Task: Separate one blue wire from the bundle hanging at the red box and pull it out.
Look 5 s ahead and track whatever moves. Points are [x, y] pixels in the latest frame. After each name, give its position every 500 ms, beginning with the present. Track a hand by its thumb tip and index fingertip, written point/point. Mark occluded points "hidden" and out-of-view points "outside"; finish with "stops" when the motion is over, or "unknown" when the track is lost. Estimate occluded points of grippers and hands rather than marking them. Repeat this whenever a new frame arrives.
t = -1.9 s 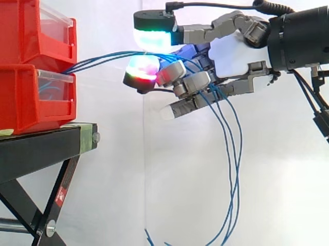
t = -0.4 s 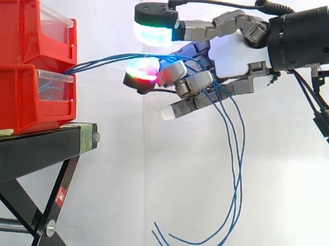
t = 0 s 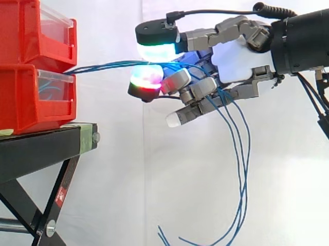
blue wire: [230, 119] [229, 119] [225, 116] [223, 112] [222, 110] [218, 111] [202, 112] [199, 114] [200, 114] [198, 113] [198, 113]
blue wire: [229, 125] [223, 125] [215, 122] [216, 117] [216, 115] [215, 115] [218, 115] [224, 115] [230, 115] [225, 116] [218, 116]
blue wire: [246, 123] [242, 123] [238, 119] [237, 116] [235, 114] [233, 114] [232, 115] [230, 115] [233, 115] [229, 115] [228, 115]
five-fingered robot hand: [156, 57]/[148, 71] [154, 58]/[147, 70] [151, 55]/[143, 64] [148, 41]/[141, 56] [147, 38]/[139, 51] [149, 45]/[139, 54] [150, 48]/[139, 54] [149, 44]/[139, 55] [149, 44]/[139, 55] [150, 47]/[139, 56] [150, 47]/[139, 57]

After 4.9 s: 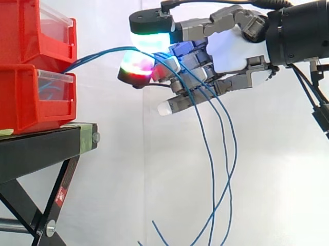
five-fingered robot hand: [150, 47]/[139, 57] [151, 48]/[141, 59] [151, 43]/[141, 56] [151, 42]/[141, 56] [151, 44]/[142, 55] [152, 46]/[142, 54] [153, 52]/[141, 55] [152, 50]/[141, 54] [150, 37]/[141, 54] [150, 34]/[141, 54] [151, 39]/[142, 55]

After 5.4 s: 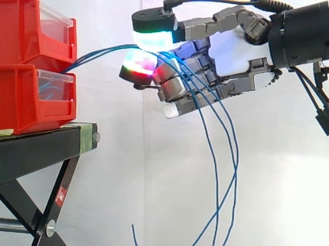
blue wire: [201, 113] [198, 114] [197, 115] [200, 116] [195, 118] [190, 119] [184, 121] [190, 120] [191, 120] [192, 120] [188, 120]
blue wire: [218, 117] [219, 118] [219, 119] [217, 119] [214, 121] [211, 123] stops
blue wire: [229, 117] [228, 118] [228, 119] [228, 119] [225, 121] [223, 123] stops
five-fingered robot hand: [152, 46]/[142, 55] [153, 50]/[143, 58] [153, 51]/[143, 59] [154, 51]/[144, 61] [155, 55]/[144, 64] [157, 60]/[145, 67] [157, 63]/[145, 68] [157, 60]/[145, 67] [155, 53]/[144, 67] [154, 49]/[144, 66] [155, 55]/[144, 67]

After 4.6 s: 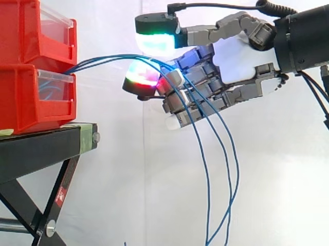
blue wire: [192, 120] [187, 121] [182, 121] [178, 129] [124, 131] [123, 131] [122, 131] stops
five-fingered robot hand: [154, 49]/[144, 66] [156, 56]/[144, 67] [157, 61]/[144, 67] [155, 52]/[144, 66] [155, 54]/[144, 66] [157, 62]/[143, 67] [152, 45]/[143, 65] [153, 50]/[143, 65] [154, 54]/[142, 65] stops

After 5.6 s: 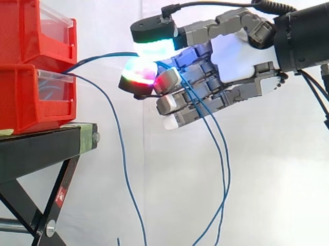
five-fingered robot hand: [154, 55]/[141, 64] [152, 48]/[141, 63] [153, 52]/[141, 63] [152, 48]/[141, 63] [150, 44]/[141, 63] [152, 50]/[140, 63] [151, 48]/[140, 63] [150, 47]/[140, 63] [152, 51]/[140, 63] stops

